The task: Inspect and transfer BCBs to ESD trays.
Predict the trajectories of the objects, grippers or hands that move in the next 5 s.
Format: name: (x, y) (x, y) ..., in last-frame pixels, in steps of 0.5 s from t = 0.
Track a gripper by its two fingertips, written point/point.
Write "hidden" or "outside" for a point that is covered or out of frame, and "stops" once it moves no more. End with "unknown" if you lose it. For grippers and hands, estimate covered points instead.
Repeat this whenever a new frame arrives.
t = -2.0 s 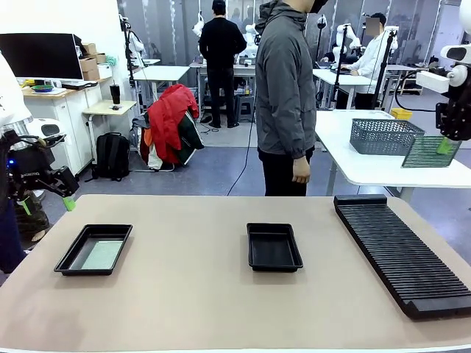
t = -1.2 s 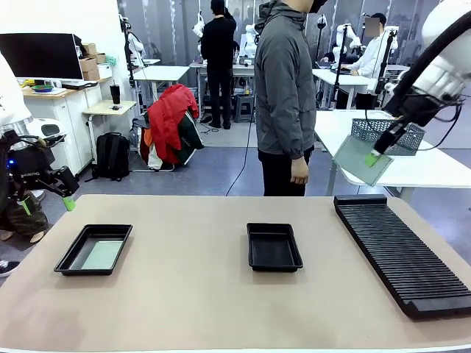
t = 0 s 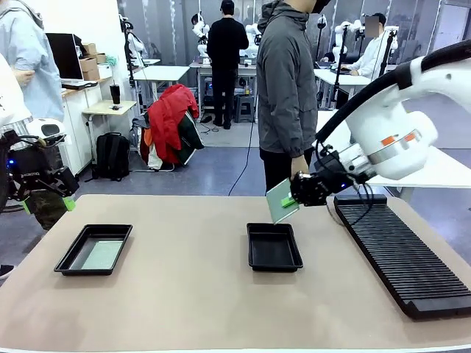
green circuit board: (282, 201) (270, 219) (268, 232) (267, 238) (267, 242) (267, 243) (268, 243) (269, 246) (271, 250) stops
robot's right gripper: (283, 206)/(282, 206) (269, 226)/(269, 225) (268, 236)/(267, 236) (267, 242)/(266, 242) (266, 245)/(266, 245) (267, 246)/(266, 245) (267, 247)/(265, 245) (277, 252)/(263, 242) (300, 243)/(274, 232) (327, 232)/(294, 227) (330, 229)/(296, 224)

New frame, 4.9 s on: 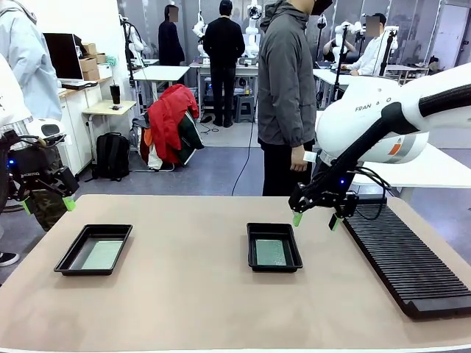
robot's left gripper: (72, 210)/(39, 213) (72, 210)/(39, 213) (72, 210)/(39, 213) (72, 210)/(39, 213) (73, 209)/(39, 212) (112, 196)/(77, 198) (168, 193)/(134, 196) (210, 194)/(176, 197) (239, 200)/(205, 202) (257, 212)/(225, 212) (263, 228)/(232, 226)
robot's right gripper: (330, 229)/(296, 224) (330, 229)/(296, 224) (330, 229)/(296, 224) (330, 229)/(296, 224) (330, 229)/(297, 224) (350, 224)/(319, 212) (369, 223)/(343, 207) (388, 229)/(365, 211) (398, 234)/(377, 216) stops

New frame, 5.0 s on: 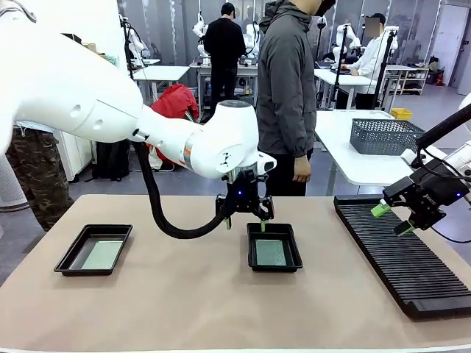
robot's left gripper: (263, 228)/(232, 226) (263, 235)/(233, 233) (264, 238)/(234, 236) (263, 239)/(234, 238) (263, 240)/(235, 239) (260, 242)/(238, 241) (257, 241)/(243, 240) (251, 242)/(249, 242) stops

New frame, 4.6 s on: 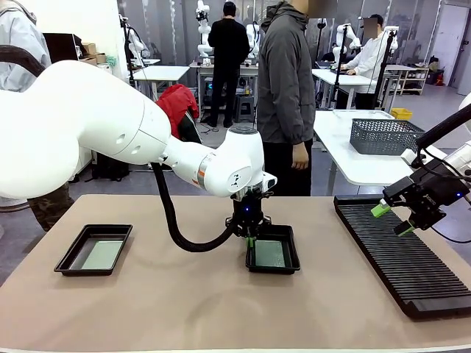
green circuit board: (269, 254) (270, 251) (270, 249) (267, 243) (247, 234) (212, 238) (169, 238) (161, 245) (158, 247) (158, 250) (159, 253)
black ESD tray: (272, 249) (271, 247) (271, 245) (266, 238) (243, 229) (208, 233) (167, 232) (158, 240) (157, 242) (157, 246) (157, 248)
robot's left gripper: (252, 242)/(251, 242) (252, 242)/(251, 242) (252, 242)/(251, 242) (245, 229)/(244, 229) (220, 222)/(219, 222) (184, 228)/(183, 229) (151, 229)/(150, 229) (142, 236)/(141, 236) (140, 237)/(139, 238) (141, 241)/(140, 241) (142, 243)/(141, 244)

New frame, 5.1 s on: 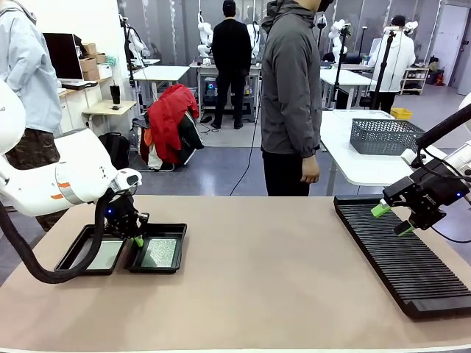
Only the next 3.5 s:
robot's left gripper: (142, 244)/(141, 244) (142, 244)/(141, 244) (147, 242)/(136, 244) (150, 232)/(125, 236) (138, 220)/(104, 223) stops

